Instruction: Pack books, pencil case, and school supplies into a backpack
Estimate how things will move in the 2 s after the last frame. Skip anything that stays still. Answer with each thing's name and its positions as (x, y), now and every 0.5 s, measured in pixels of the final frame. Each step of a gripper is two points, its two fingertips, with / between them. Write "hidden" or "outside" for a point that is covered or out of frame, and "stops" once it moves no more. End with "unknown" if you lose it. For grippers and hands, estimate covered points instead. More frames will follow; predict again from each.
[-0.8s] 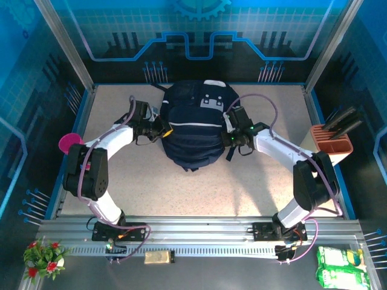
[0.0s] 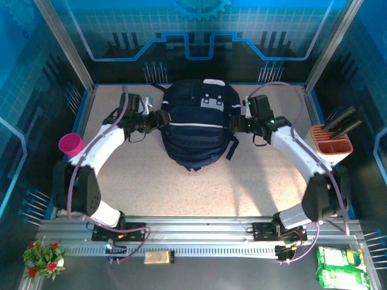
left gripper: (170, 120)/(161, 113) (148, 128)/(122, 123) (144, 137)/(114, 136) (146, 135)/(116, 132) (148, 134)/(117, 131)
right gripper: (231, 125)/(242, 115) (253, 140)/(288, 141) (255, 141)/(288, 142) (252, 137)/(283, 136) (249, 136)/(280, 134)

